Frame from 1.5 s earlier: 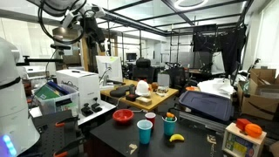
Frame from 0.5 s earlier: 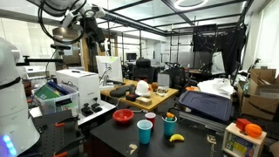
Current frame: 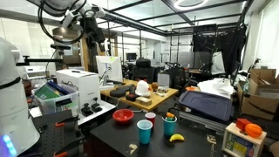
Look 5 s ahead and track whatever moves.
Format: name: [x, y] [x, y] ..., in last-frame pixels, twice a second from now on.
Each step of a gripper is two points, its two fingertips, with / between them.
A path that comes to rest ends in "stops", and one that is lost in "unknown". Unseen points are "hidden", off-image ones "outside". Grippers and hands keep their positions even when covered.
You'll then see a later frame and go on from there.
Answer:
gripper: [104, 52]/[96, 55] [104, 52]/[96, 55] [106, 53]/[98, 57] [117, 62]/[109, 64] [128, 72]/[120, 72] [139, 82]/[131, 81] [145, 93]/[137, 90] [146, 103]/[139, 98] [149, 113]/[142, 107] [151, 123]/[145, 114] [153, 125]/[147, 116]

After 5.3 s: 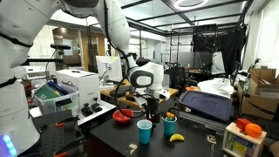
teal plastic cup: [145, 131] [145, 131] [145, 131] [145, 131] [146, 132] [148, 127] [146, 117] [138, 110] [130, 105] [127, 102] [128, 101]
gripper: [154, 127]/[148, 118] [154, 133]/[147, 124] [155, 136]/[148, 127] [154, 139]/[147, 131] [152, 139]/[149, 135] [152, 128]/[152, 127] [151, 116]/[150, 116] [142, 105]/[142, 105] [134, 102]/[134, 102] [132, 98]/[131, 98] [132, 97]/[132, 97]

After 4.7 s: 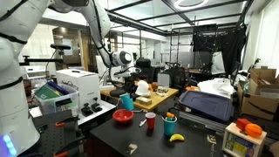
teal plastic cup: [127, 102] [129, 101] [131, 101] [134, 102] [137, 101] [136, 103] [134, 104] [131, 103] stops
gripper: [131, 98]/[131, 98] [133, 95]/[133, 95] [135, 97]/[135, 97] [137, 98]/[137, 98] [139, 96]/[138, 96] [138, 98]/[138, 98] [134, 100]/[134, 100] [132, 99]/[132, 99] stops

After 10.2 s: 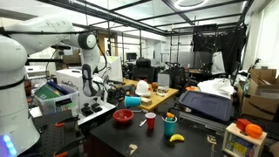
teal plastic cup: [133, 102] [132, 102] [132, 102] [132, 101] [133, 100] [133, 99] [134, 98] [134, 97] [134, 96] [135, 95] [135, 93]
gripper: [130, 96]/[130, 97] [130, 96]/[130, 97] [129, 97]/[129, 97] [130, 97]/[130, 97] [130, 95]/[130, 96] [131, 94]/[131, 95] [132, 93]/[132, 93] [132, 92]/[132, 93] [132, 92]/[132, 93] [132, 91]/[132, 91] [133, 89]/[133, 89]

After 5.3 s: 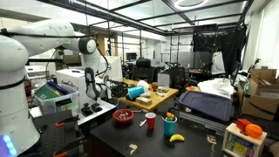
teal plastic cup: [136, 92] [136, 90] [136, 88] [135, 92] [134, 99] [134, 101] stops
gripper: [133, 88]/[133, 88] [133, 87]/[133, 87] [132, 85]/[133, 85] [132, 86]/[132, 87] [132, 95]/[132, 95] [132, 96]/[132, 96] [130, 99]/[130, 99] stops

